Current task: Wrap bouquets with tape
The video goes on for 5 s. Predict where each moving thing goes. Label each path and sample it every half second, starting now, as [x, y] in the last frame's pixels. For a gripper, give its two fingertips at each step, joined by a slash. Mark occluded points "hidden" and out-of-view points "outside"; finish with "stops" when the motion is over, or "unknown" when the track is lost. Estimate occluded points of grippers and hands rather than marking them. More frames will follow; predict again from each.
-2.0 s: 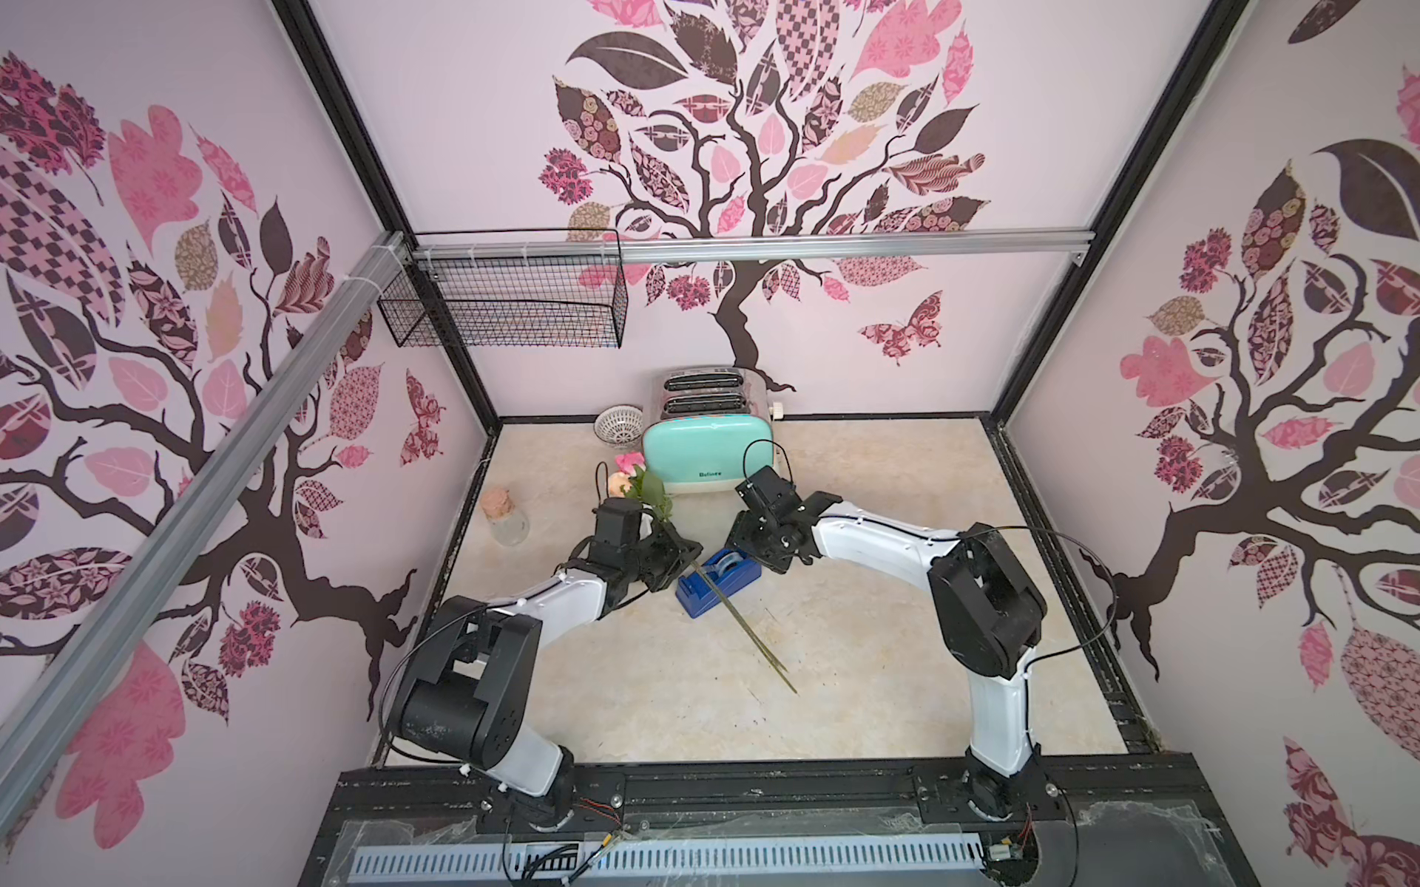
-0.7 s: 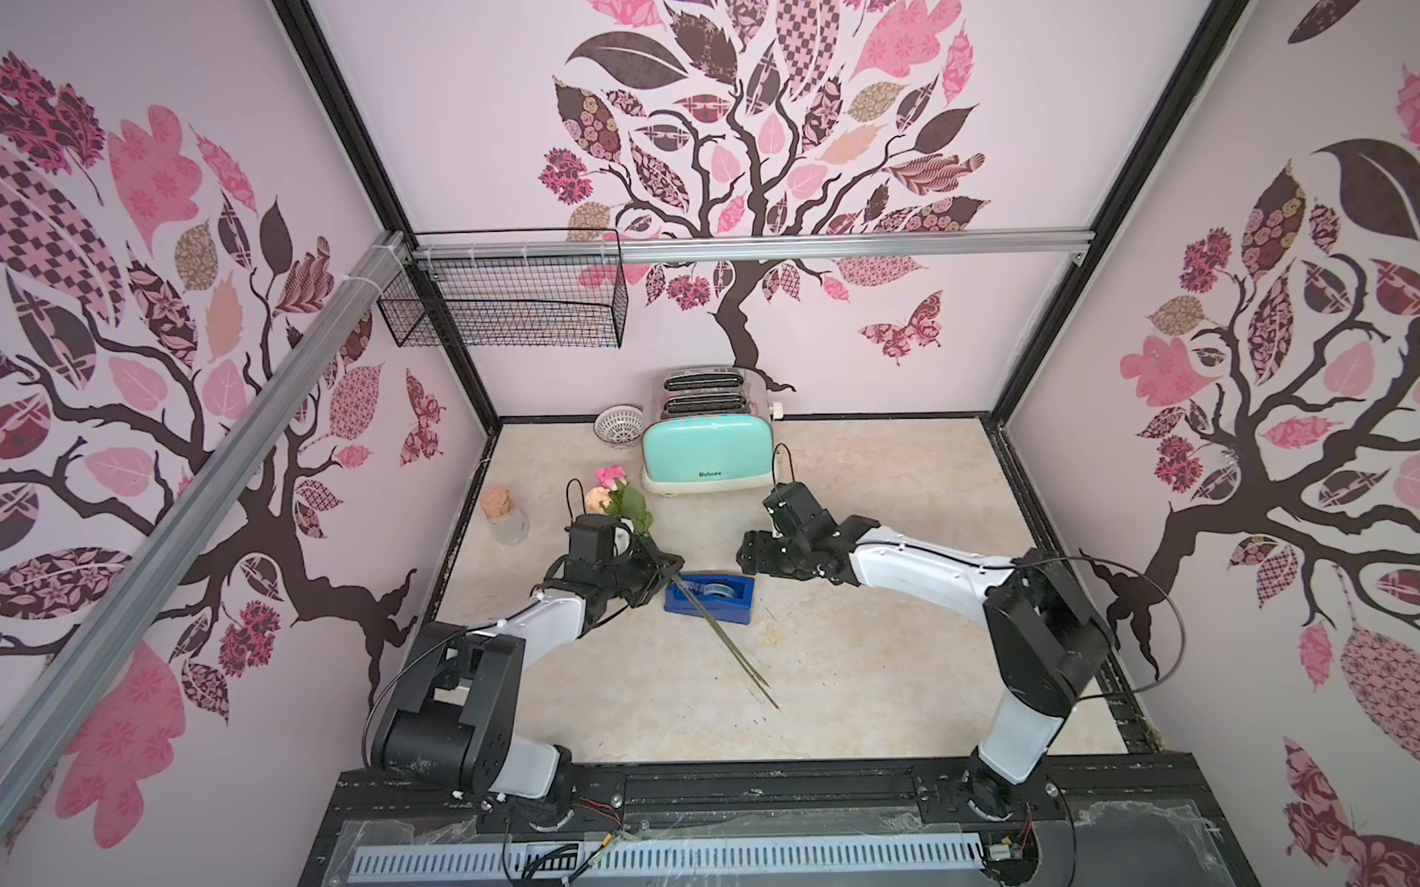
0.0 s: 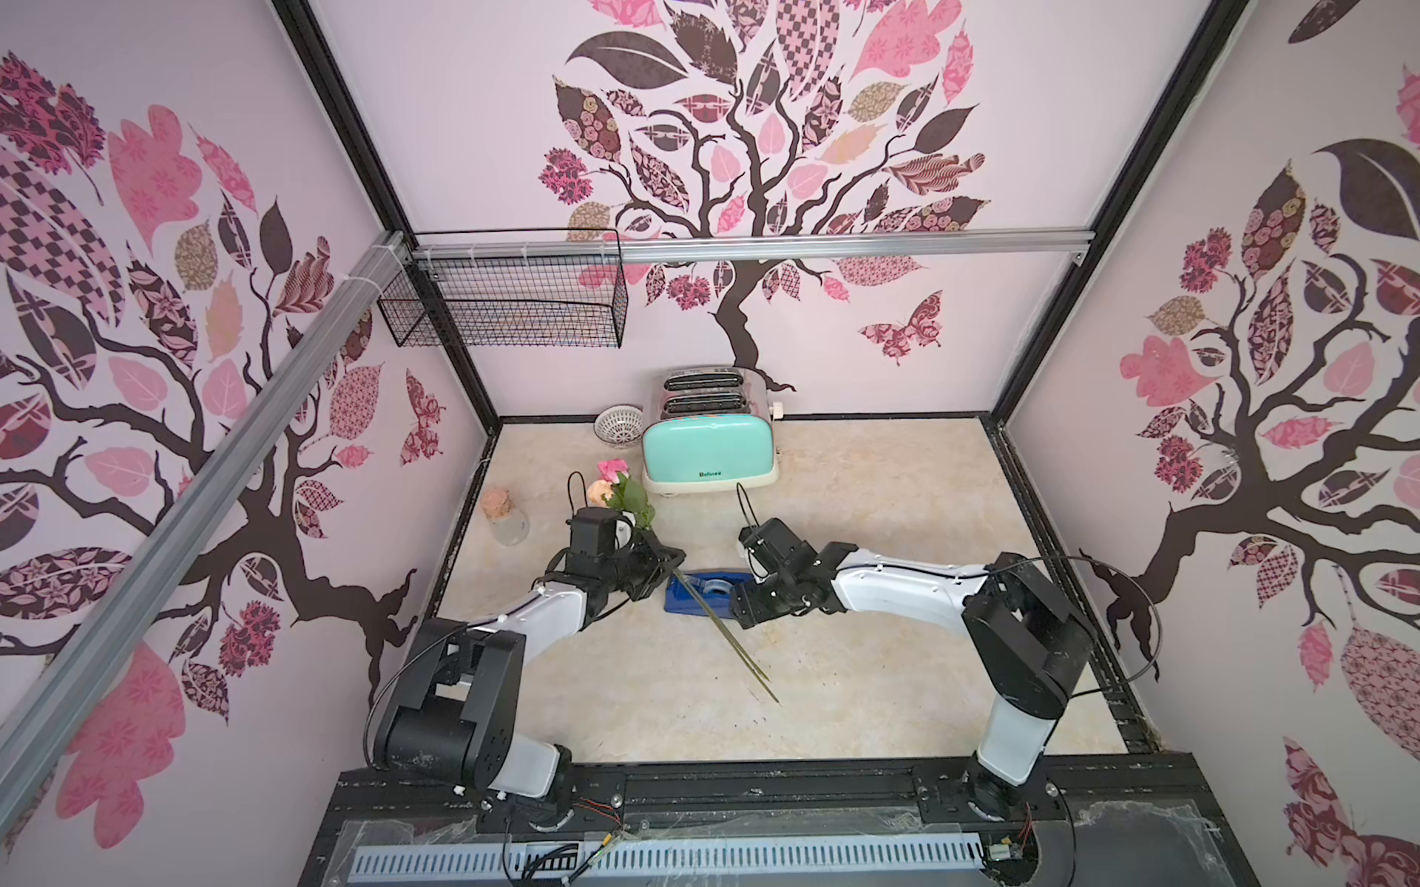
robot's right gripper: [732, 610]/[766, 599] [741, 556]/[775, 547] [737, 548]/[772, 560] [697, 531]/[728, 554] [684, 531]/[716, 554] [701, 537]/[736, 560] [715, 552]/[750, 577] [710, 546]/[743, 574] stops

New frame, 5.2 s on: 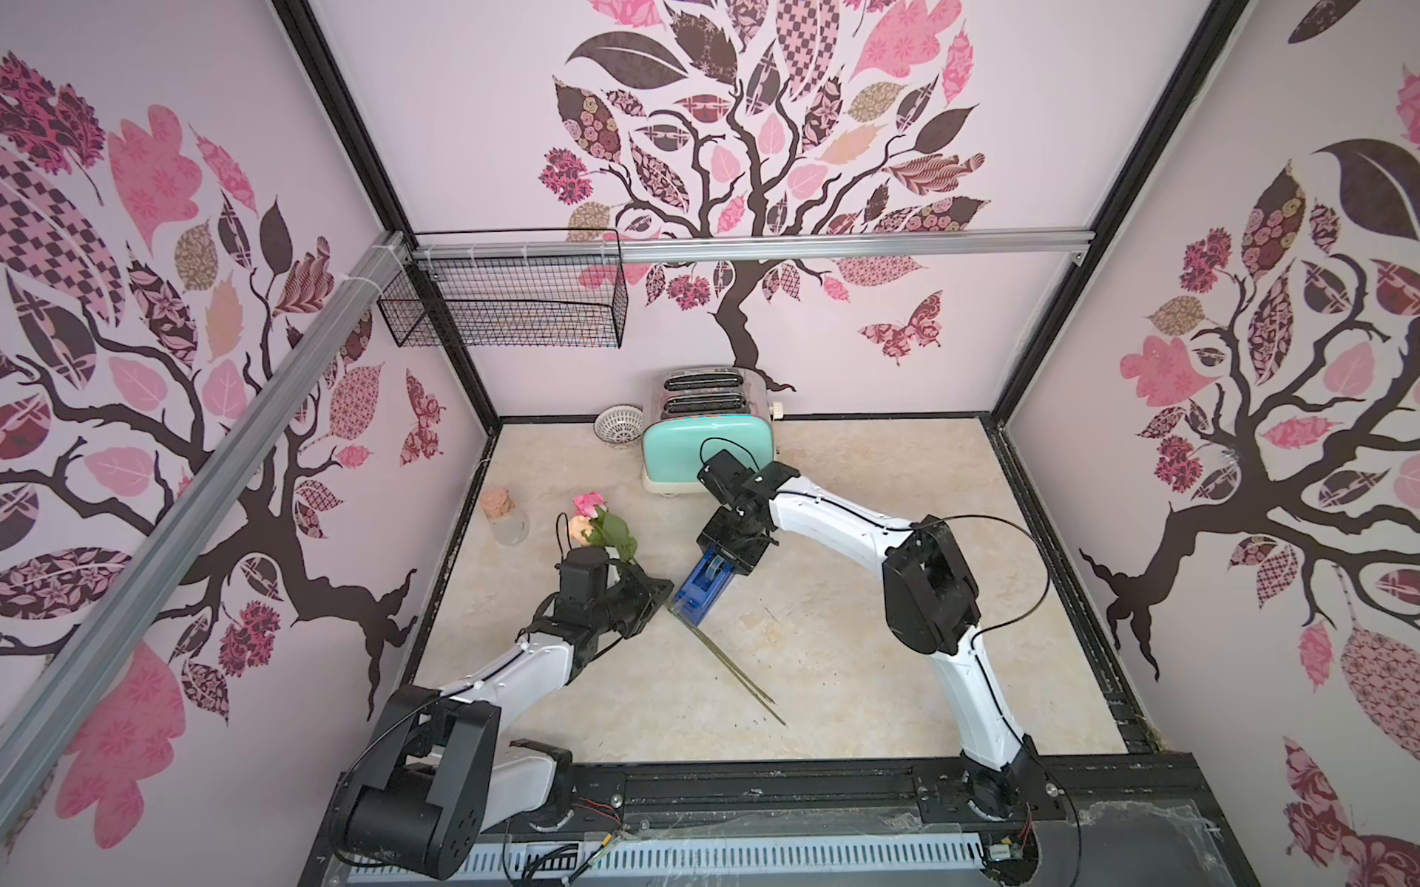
robot's right gripper: [709, 549]/[735, 567] [703, 543]/[735, 562] [699, 547]/[737, 553] [693, 601]/[729, 585] [674, 607]/[711, 586] [676, 605]/[711, 585] [687, 608]/[719, 587] [692, 618]/[726, 595] [688, 606]/[727, 590] [677, 602]/[715, 588] [686, 615]/[724, 598]

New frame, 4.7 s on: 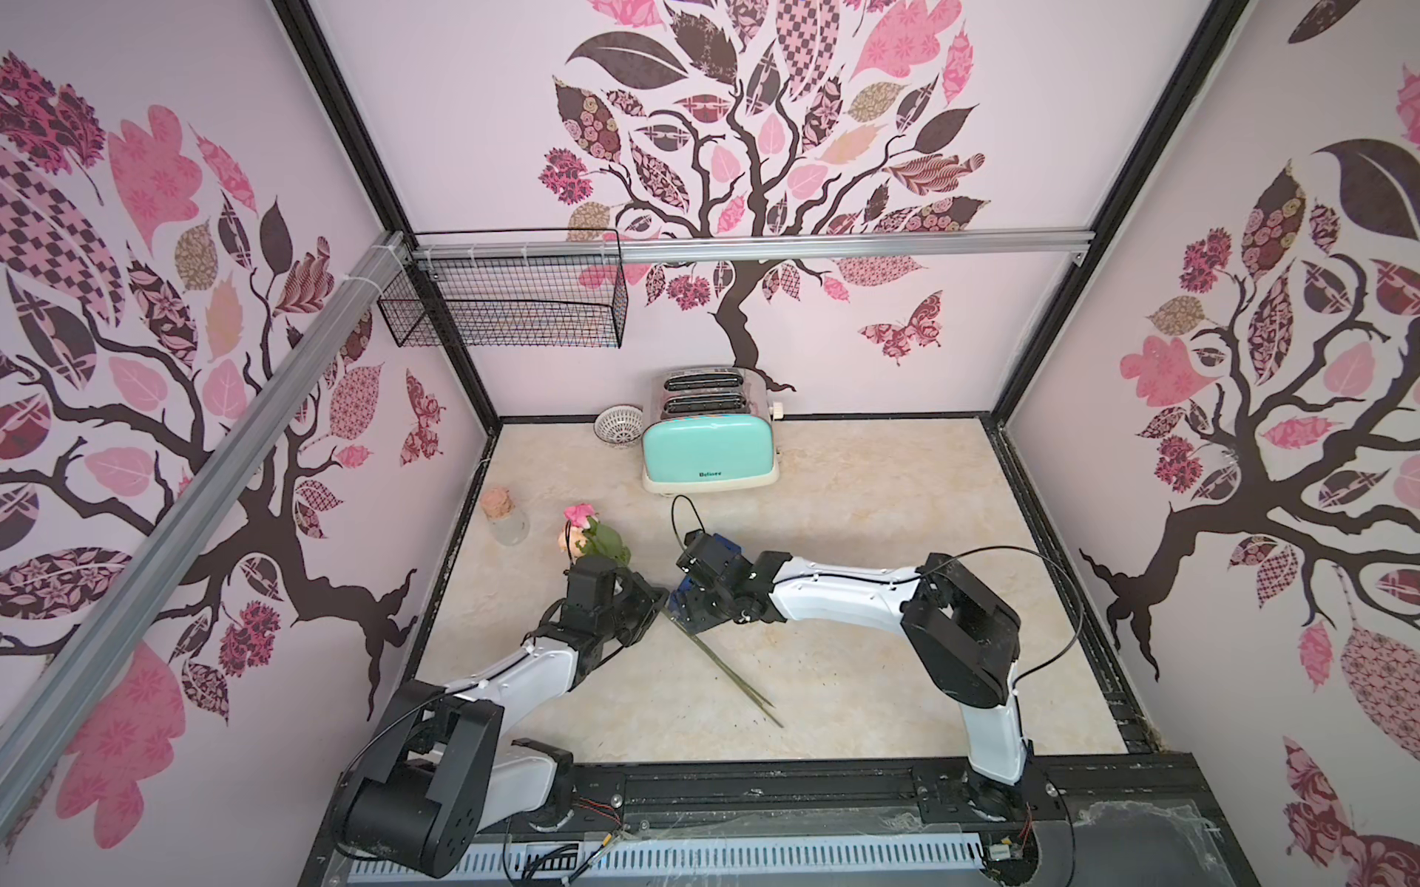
rose bouquet with long green stems: [657, 603] [655, 582] [662, 541] [673, 495] [675, 495] [679, 495] [685, 493] [689, 491] [688, 488] [693, 488] [703, 492]
robot's left gripper: [668, 595]/[668, 595] [663, 595]/[663, 595] [671, 518]/[671, 518] [684, 482]/[684, 482] [689, 483]/[690, 483] [694, 485]/[694, 485] [703, 483]/[703, 483] [709, 476]/[709, 476] [705, 476]/[705, 476] [708, 476]/[709, 476] [717, 479]/[718, 479]
robot's right gripper: [682, 612]/[720, 597] [693, 613]/[732, 595] [726, 519]/[777, 504] [712, 481]/[722, 478] [688, 512]/[696, 510] [683, 517]/[693, 514] [684, 518]/[692, 516] [687, 515]/[689, 515] [689, 521]/[698, 521] stops

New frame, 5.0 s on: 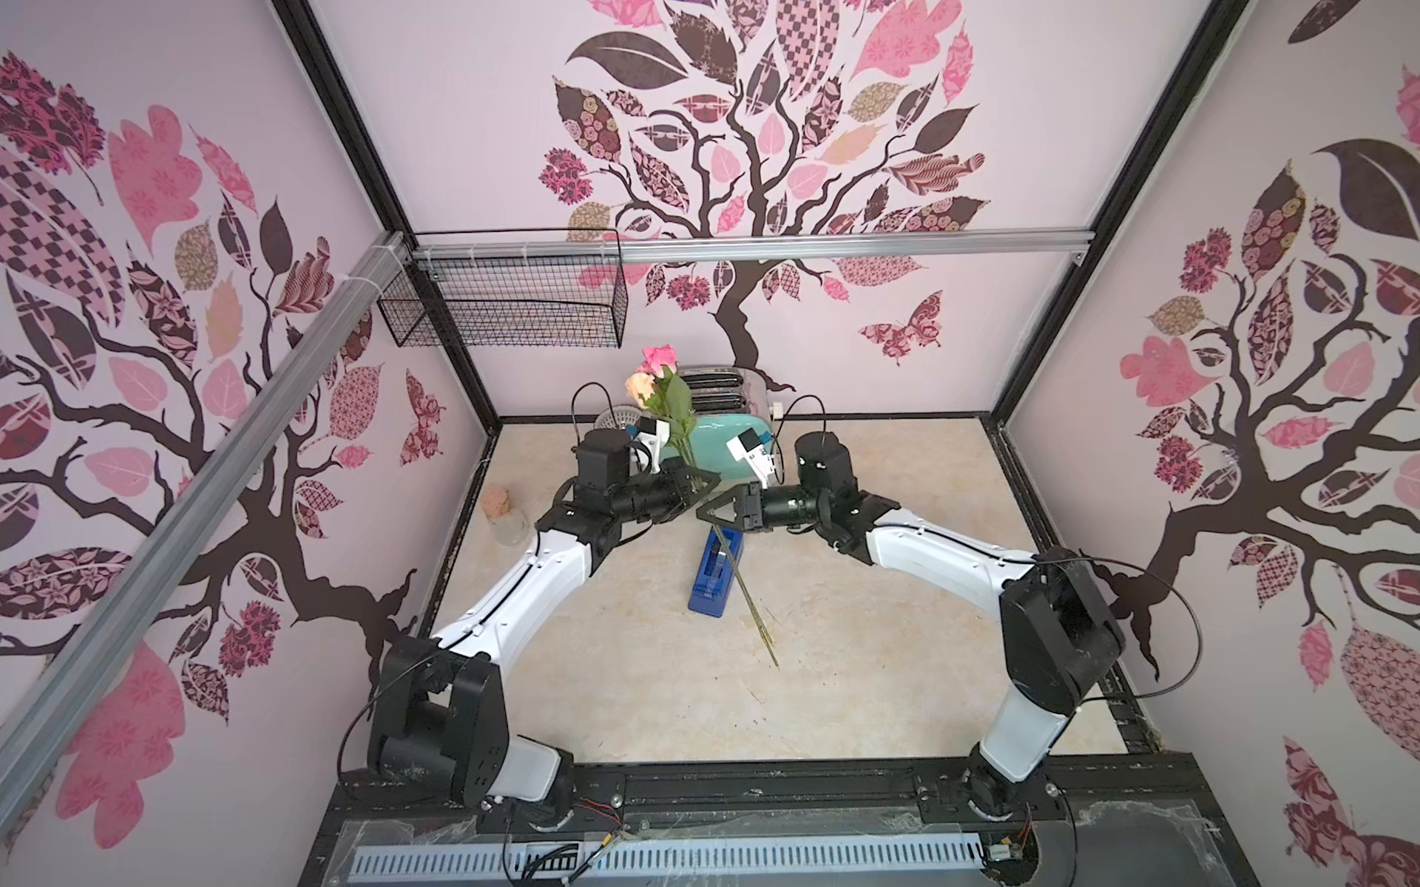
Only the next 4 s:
rose bouquet with long green stems: [703, 492] [708, 495] [778, 503] [849, 511] [861, 515] stops
robot's left gripper: [717, 479]/[718, 479] [699, 487]/[717, 472] [651, 482]/[681, 462] [642, 498]/[674, 478] [638, 499]/[670, 479] [613, 510]/[653, 483] [514, 519]/[562, 492] [508, 558]/[557, 540] [523, 535]/[572, 520]
robot's right gripper: [697, 513]/[701, 514] [705, 512]/[706, 512] [802, 477]/[804, 477] [861, 515]/[863, 515] [849, 532]/[855, 532] [842, 519]/[879, 521] [914, 510]/[974, 517] [927, 505]/[985, 514] [898, 530]/[952, 530]

